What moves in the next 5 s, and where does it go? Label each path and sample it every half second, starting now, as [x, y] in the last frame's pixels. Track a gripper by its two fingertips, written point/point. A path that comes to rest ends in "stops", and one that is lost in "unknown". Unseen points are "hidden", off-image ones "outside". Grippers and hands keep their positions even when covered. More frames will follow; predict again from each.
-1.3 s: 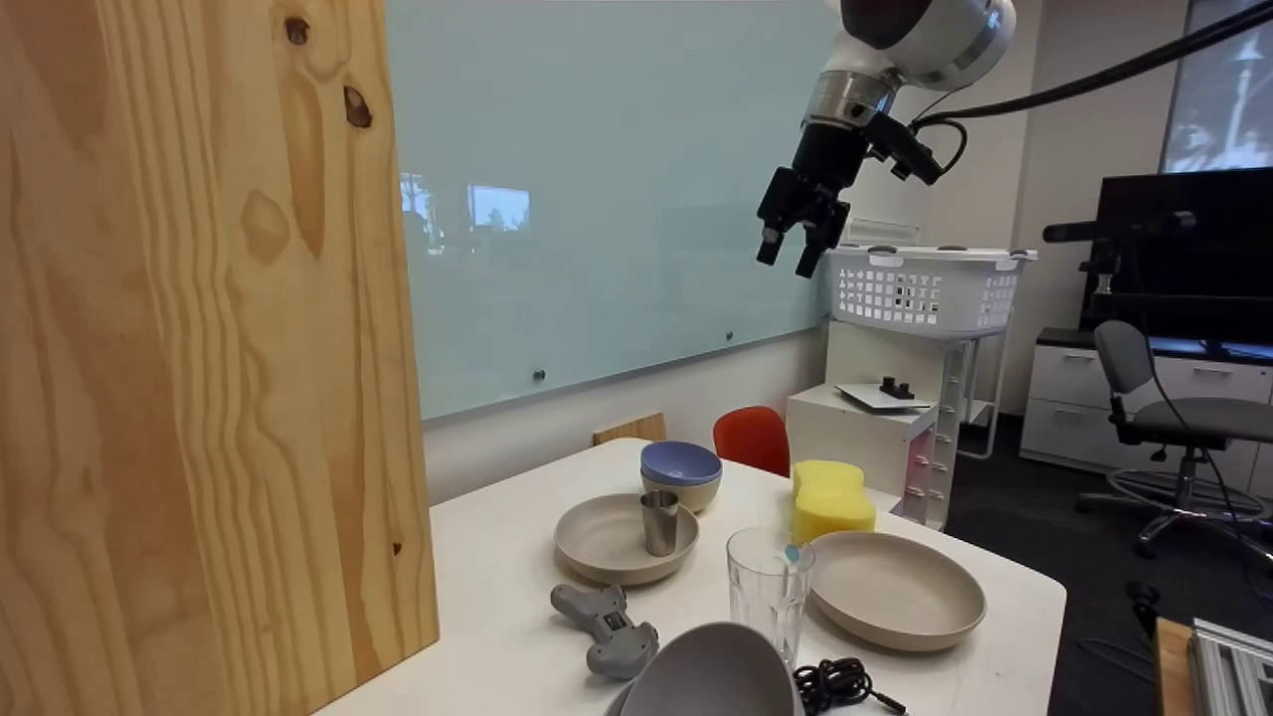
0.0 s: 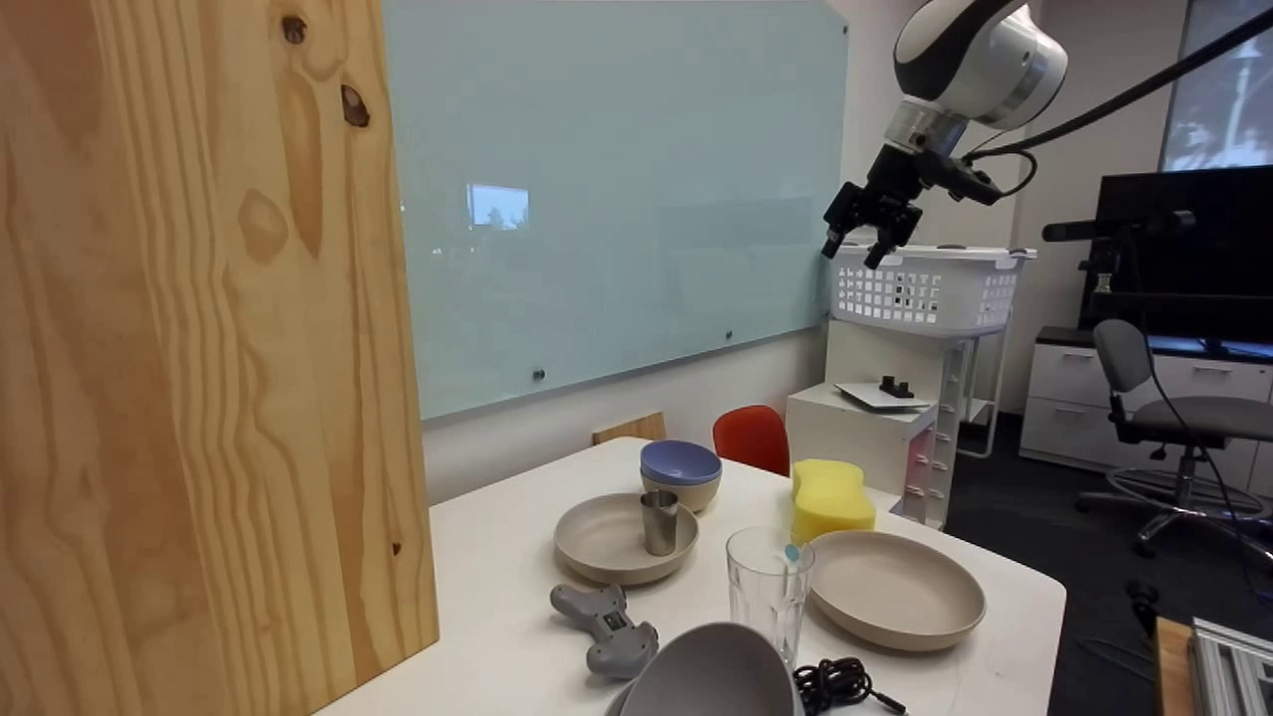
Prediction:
gripper: [869, 265]/[830, 257] [890, 299]/[848, 288] [879, 316]/[836, 310] [828, 344]/[780, 337] [820, 380]/[769, 368] [823, 402]/[772, 387] [855, 434]/[802, 418] [886, 453]/[831, 437] [939, 467]/[880, 458] [968, 443]/[911, 444] [906, 422]/[855, 420]

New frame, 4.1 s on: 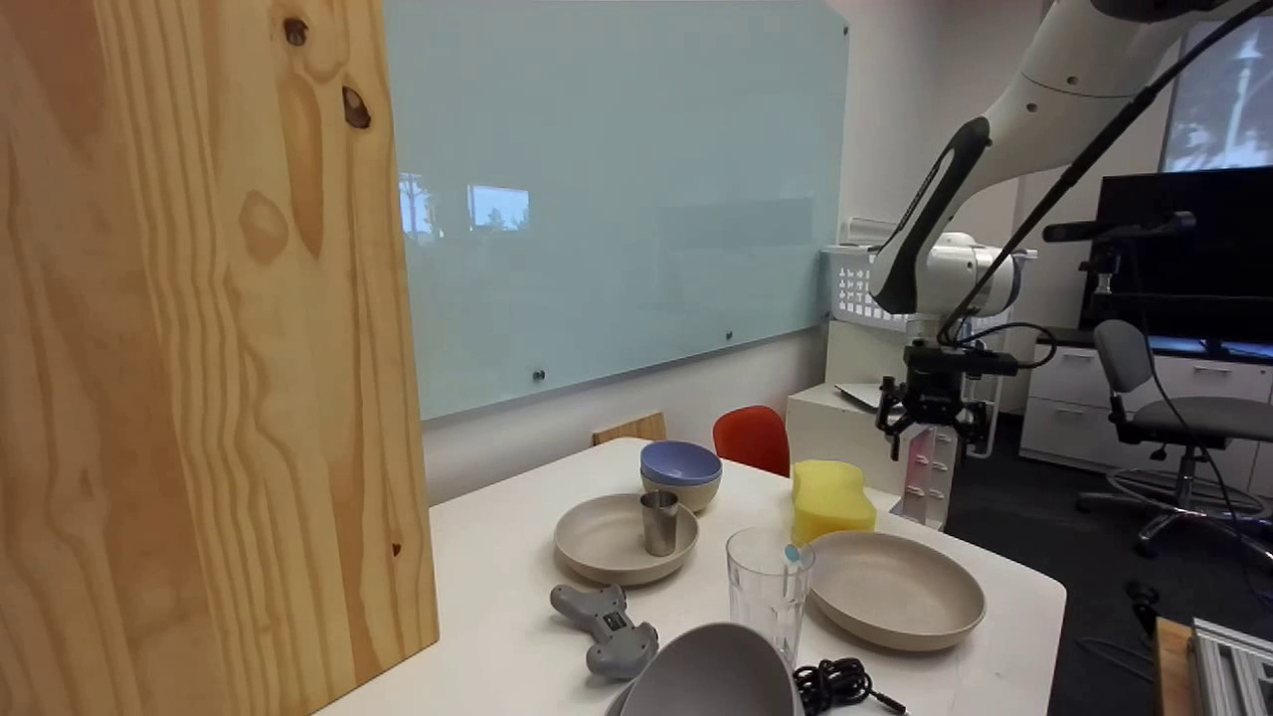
gripper: [958, 466]/[898, 460] [953, 433]/[898, 434] [891, 420]/[841, 416] [872, 413]/[824, 408] [873, 414]/[825, 409] [865, 434]/[818, 425] [829, 452]/[784, 438] [814, 447]/[768, 431] [817, 464]/[769, 449] [842, 470]/[790, 459] [870, 474]/[817, 472]

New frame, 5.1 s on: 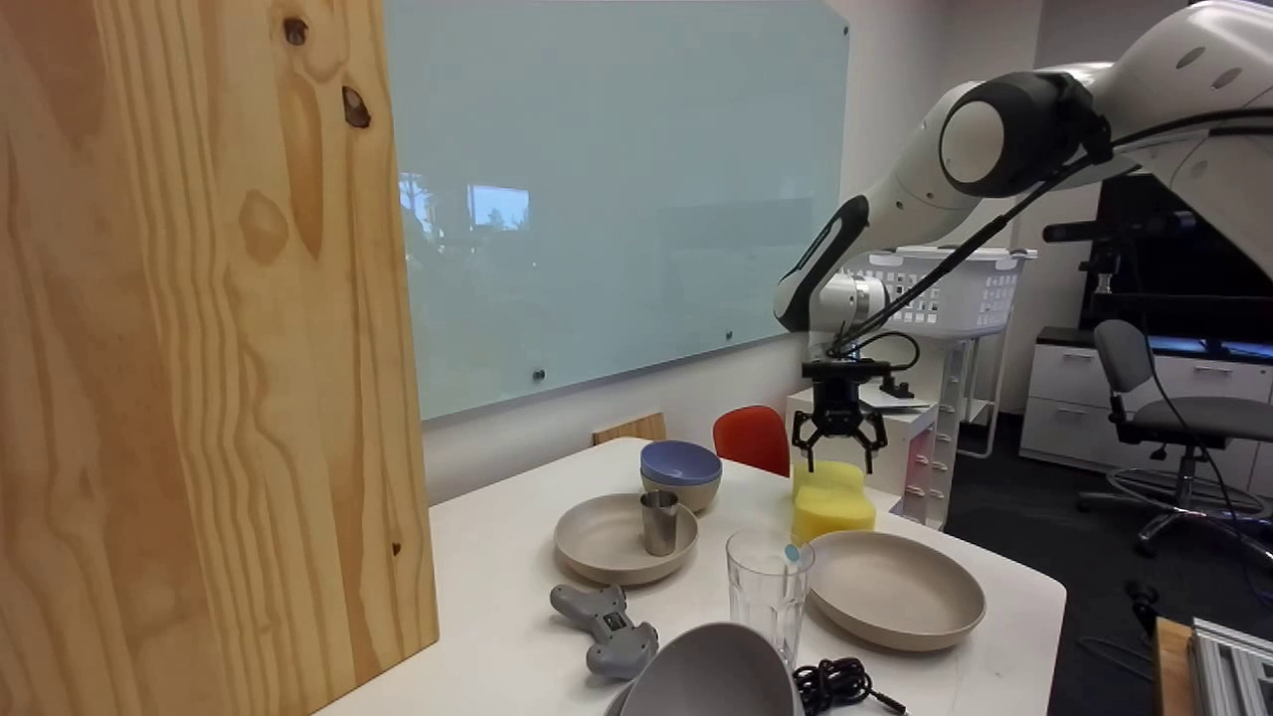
gripper: [870, 474]/[817, 474] [863, 478]/[812, 482] [851, 475]/[801, 478] [841, 479]/[792, 481] [844, 486]/[795, 486] [832, 496]/[807, 494] [819, 495]/[819, 495] [821, 493]/[820, 493] [811, 479]/[808, 479] [815, 468]/[795, 465] [834, 446]/[789, 439]

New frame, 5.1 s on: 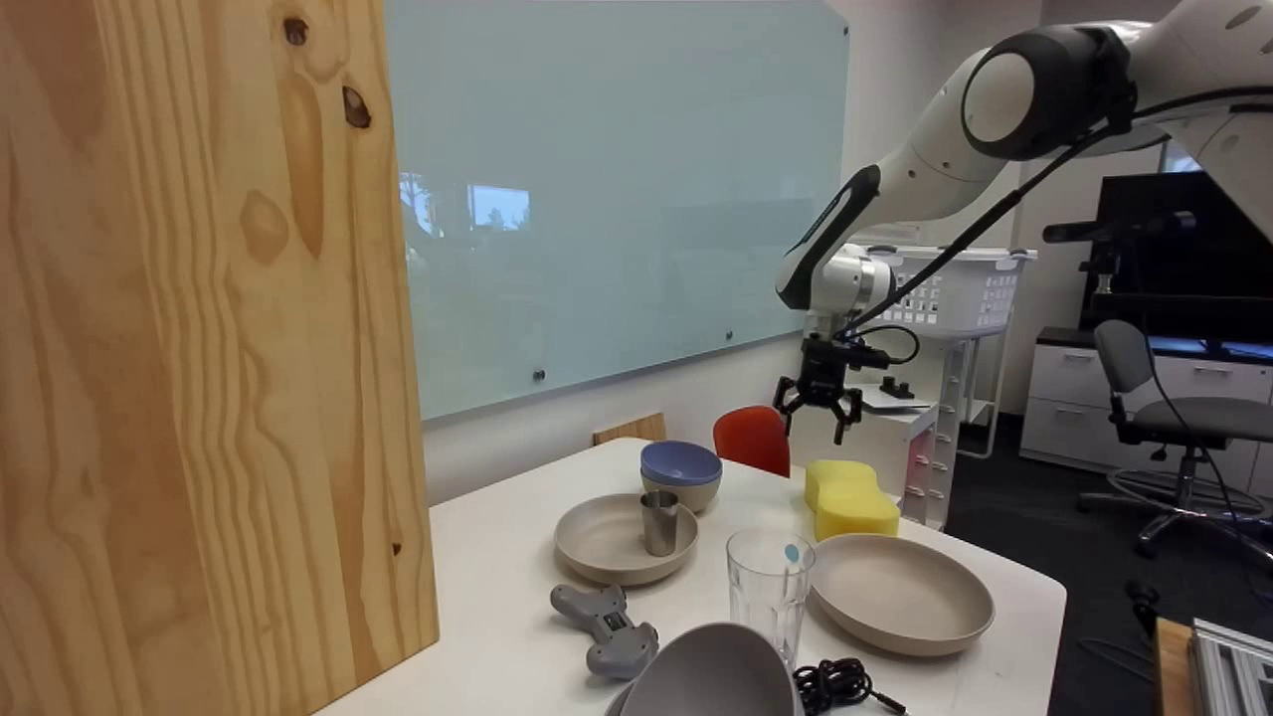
yellow sponge: [849, 505] [849, 505] [849, 505] [849, 505] [849, 505] [849, 505] [849, 505] [849, 505] [835, 503] [813, 490] [805, 489]
gripper: [837, 444]/[790, 437] [867, 469]/[816, 462] [893, 476]/[840, 470] [893, 474]/[841, 468] [880, 477]/[832, 470] [897, 490]/[847, 483] [922, 483]/[872, 483] [906, 478]/[858, 484] [883, 477]/[837, 482] [858, 466]/[814, 468] [843, 475]/[799, 467]

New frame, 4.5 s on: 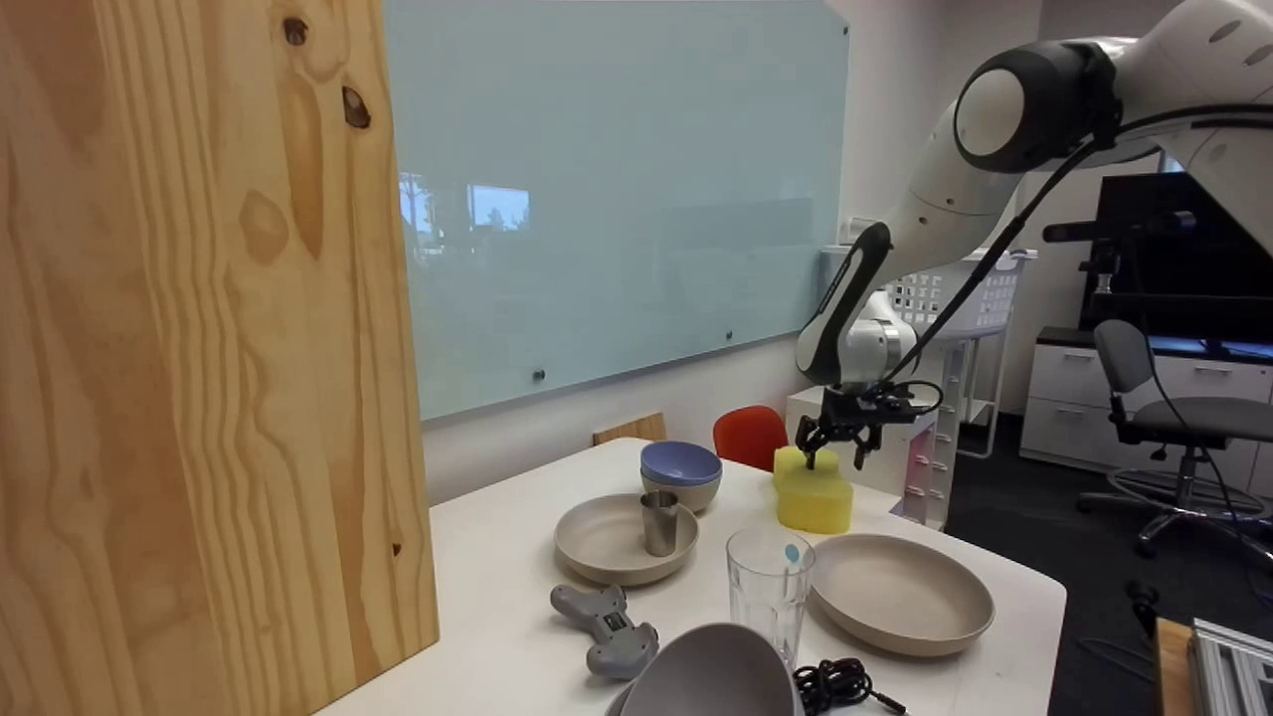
yellow sponge: [812, 489] [805, 489] [798, 489] [797, 490] [799, 493] [802, 495] [803, 493] [802, 489] [783, 493] [785, 497] [806, 493]
gripper: [857, 466]/[813, 468] [843, 476]/[798, 466] [836, 478]/[792, 462] [837, 491]/[793, 474] [838, 497]/[795, 483] [826, 495]/[802, 488] [827, 495]/[814, 491] [825, 488]/[815, 485] [797, 491]/[789, 489] [795, 497]/[787, 494] [841, 492]/[832, 489]

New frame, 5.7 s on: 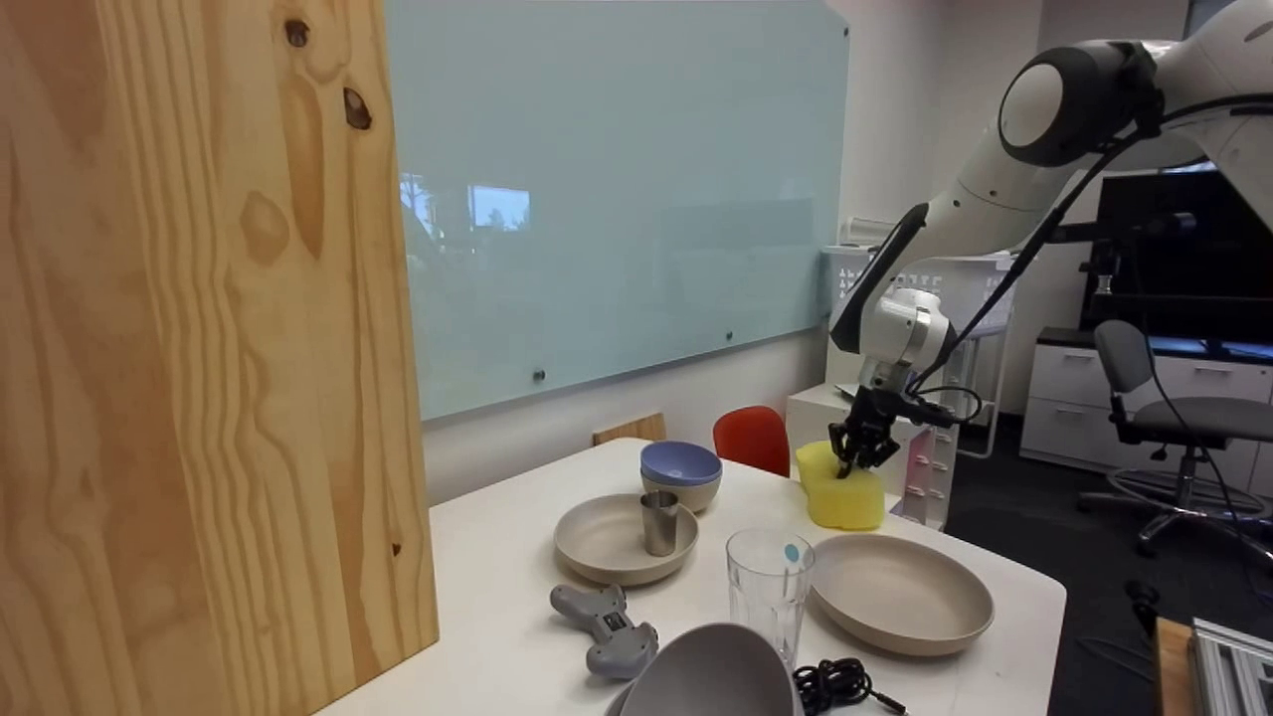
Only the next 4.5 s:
yellow sponge: [839, 485] [819, 494] [825, 506] [856, 516] [884, 516] [872, 493] [861, 469] [820, 463] [794, 470] [792, 494]
beige plate: [901, 595] [901, 595] [907, 600] [919, 610] stops
gripper: [855, 484]/[846, 482] [831, 487]/[822, 486] [837, 503]/[828, 501] [877, 520]/[867, 517] [906, 516]/[896, 514] [899, 498]/[889, 497] [878, 467]/[869, 467] [828, 458]/[819, 457] [807, 463]/[798, 460] [804, 491]/[795, 487]

